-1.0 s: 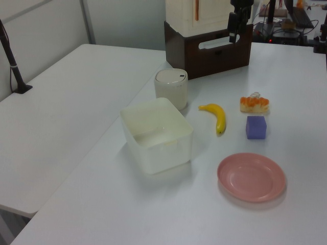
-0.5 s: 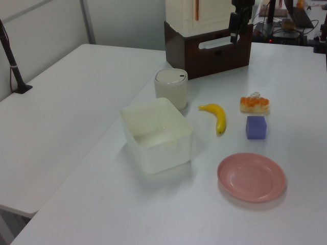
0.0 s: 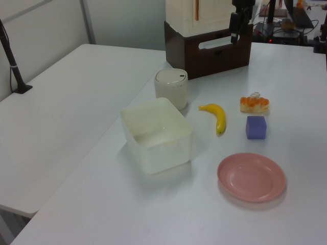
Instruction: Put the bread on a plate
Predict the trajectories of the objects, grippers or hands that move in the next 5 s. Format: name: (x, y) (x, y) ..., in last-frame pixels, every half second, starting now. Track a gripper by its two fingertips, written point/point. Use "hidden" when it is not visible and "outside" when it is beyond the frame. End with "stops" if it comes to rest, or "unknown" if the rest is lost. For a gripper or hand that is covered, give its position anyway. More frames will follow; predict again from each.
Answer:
orange-topped bread roll: (254, 105) (254, 105) (254, 105) (254, 105) (254, 105) (254, 105) (254, 105) (254, 105) (252, 100) (252, 87) (254, 109)
gripper: (243, 34)/(234, 43) (243, 35)/(235, 44) (246, 43)/(239, 53) (246, 49)/(241, 61) (249, 72)/(245, 84) (253, 85)/(249, 97) (253, 92)/(248, 106) (251, 96)/(248, 108) (245, 101)/(245, 104) (247, 80)/(246, 82) (248, 109)/(248, 111)

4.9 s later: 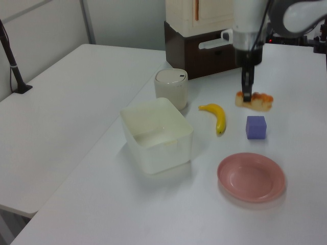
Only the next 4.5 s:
orange-topped bread roll: (254, 101) (253, 133) (254, 151) (246, 169) (244, 174) stops
gripper: (247, 99)/(247, 101) (245, 133)/(245, 135) (247, 150)/(247, 152) (244, 133)/(245, 154) (248, 67)/(241, 83) (253, 40)/(243, 50) (259, 26)/(250, 35) (259, 27)/(250, 36) (255, 34)/(246, 43) (253, 32)/(244, 41)

